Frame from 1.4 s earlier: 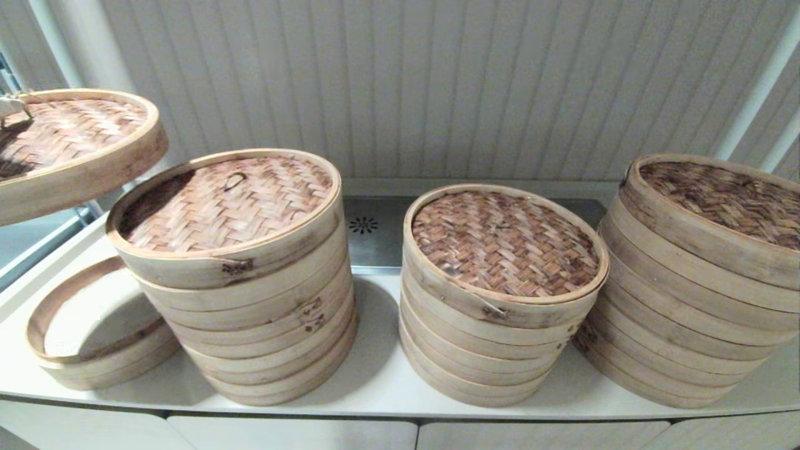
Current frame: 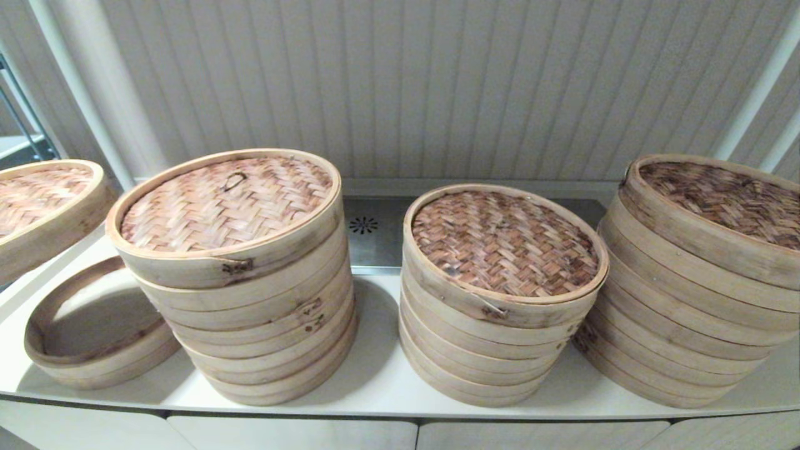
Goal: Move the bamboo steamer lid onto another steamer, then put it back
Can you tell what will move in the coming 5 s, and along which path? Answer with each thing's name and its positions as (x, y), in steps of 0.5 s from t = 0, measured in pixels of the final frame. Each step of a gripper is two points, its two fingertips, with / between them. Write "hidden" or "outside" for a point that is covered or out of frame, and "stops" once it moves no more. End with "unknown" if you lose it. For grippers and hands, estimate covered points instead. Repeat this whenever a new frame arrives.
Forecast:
woven bamboo steamer lid: (2, 225) (15, 245) (27, 254) (37, 261) (49, 271) (68, 283) (87, 296) (98, 304) stops
robot's left gripper: outside outside outside (0, 229)/(2, 229) (17, 242)/(18, 241) (49, 246)/(50, 246) (95, 257)/(96, 257) (98, 268)/(99, 268) (101, 273)/(102, 273) (100, 273)/(107, 273) (64, 260)/(107, 257)

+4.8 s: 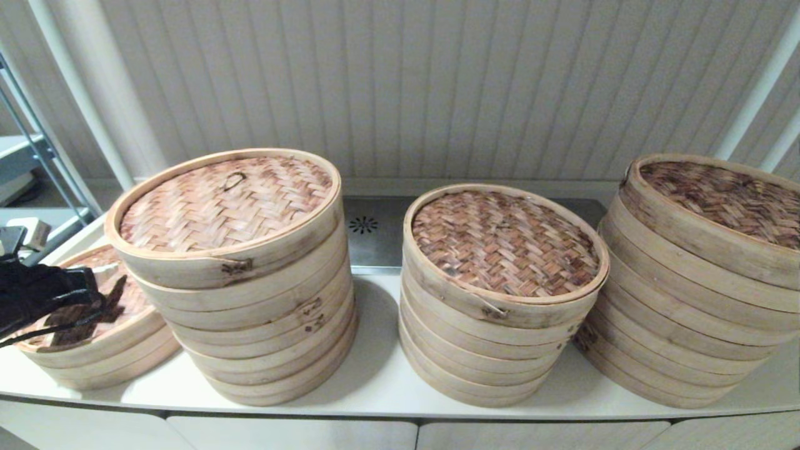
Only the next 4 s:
robot's left gripper: (85, 269)/(116, 267) (43, 254)/(69, 252) (3, 246)/(5, 246) outside outside outside outside stops

